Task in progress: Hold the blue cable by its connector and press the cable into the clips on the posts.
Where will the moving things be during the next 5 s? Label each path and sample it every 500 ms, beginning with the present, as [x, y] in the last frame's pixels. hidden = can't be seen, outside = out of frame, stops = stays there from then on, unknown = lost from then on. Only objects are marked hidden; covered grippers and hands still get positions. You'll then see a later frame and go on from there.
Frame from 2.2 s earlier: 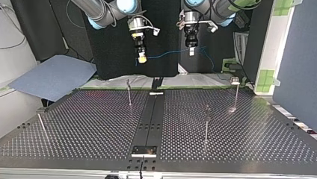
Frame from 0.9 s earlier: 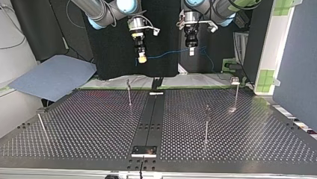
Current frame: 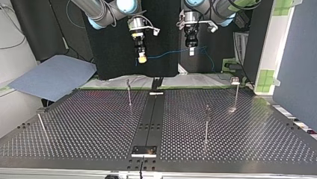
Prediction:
blue cable: [181, 50] [181, 50] [181, 50] [181, 50] [182, 47] [182, 46] [181, 45] [181, 44] [181, 46] [183, 52] [185, 59]
robot's left gripper: [192, 55] [192, 55] [192, 55] [195, 54] [197, 51] [197, 51] [197, 51] [194, 46] [196, 48] [202, 55] [210, 62]
robot's right gripper: [143, 59] [143, 59] [143, 59] [142, 57] [143, 52] [143, 52] [143, 52] [143, 55] [142, 59] [143, 64] [145, 67]

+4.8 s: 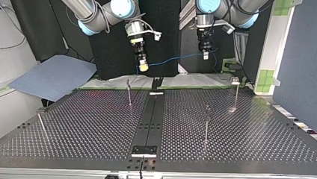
blue cable: [184, 56] [187, 62] [191, 72] [193, 77] [195, 83] [197, 89] [199, 95] [199, 98] [202, 102] [203, 104] [203, 105]
robot's left gripper: [206, 58] [212, 68] [213, 78] [216, 85] [219, 91] [222, 95] [222, 102] [218, 104] [220, 108] [220, 111] [224, 118]
robot's right gripper: [144, 66] [148, 70] [153, 76] [158, 83] [159, 86] [159, 95] [163, 99] [162, 103] [166, 107] [166, 109] [165, 110]

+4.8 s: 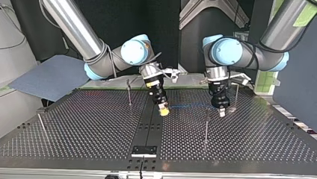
blue cable: [203, 105] [203, 104] [203, 104] [204, 104] [201, 107] [198, 111] [199, 110] [199, 111] [201, 110] [202, 110] [203, 109]
robot's left gripper: [222, 115] [223, 120] [228, 127] [229, 133] [228, 132] [227, 129] [231, 129] [229, 121] [227, 110] [222, 101] [215, 100]
robot's right gripper: [165, 109] [164, 112] [161, 114] [158, 117] [149, 121] [135, 124] [141, 124] [143, 123] [146, 122] [150, 121] [152, 120]

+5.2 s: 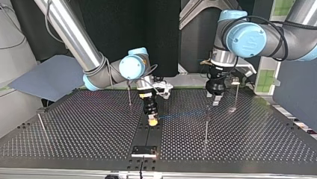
robot's left gripper: [213, 100] [211, 100] [205, 102] [197, 104] [191, 110] [191, 111] [192, 120] [197, 120] [195, 121] [193, 121] [179, 111]
robot's right gripper: [154, 119] [155, 118] [154, 118] [154, 118] [154, 118] [153, 118] [153, 119] [152, 118] [151, 118] [147, 114] [137, 104]

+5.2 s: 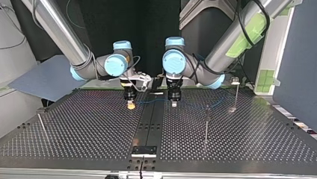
blue cable: [197, 107] [196, 105] [195, 103] [193, 101] [193, 99] [192, 97] [192, 97] [192, 99] [191, 101] [190, 103] [189, 105]
robot's left gripper: [175, 106] [163, 97] [156, 89] [151, 86] [148, 79] [147, 75] [147, 74] [143, 78] [141, 78] [139, 81] [136, 83]
robot's right gripper: [133, 103] [126, 101] [123, 92] [117, 83] [117, 74] [116, 76] [111, 75] [107, 78] [108, 79] [106, 81] [102, 84]

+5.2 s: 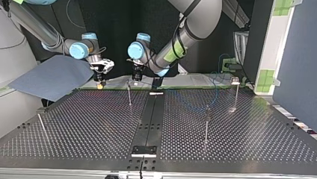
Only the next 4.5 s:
blue cable: [189, 106] [189, 108] [189, 109] [189, 111] [189, 113] [189, 114] [189, 112] [188, 109] stops
robot's left gripper: [136, 85] [136, 87] [138, 91] [136, 96] [140, 99] [143, 98] [139, 92] [138, 81] [137, 74] [133, 76]
robot's right gripper: [102, 84] [103, 87] [103, 88] stops

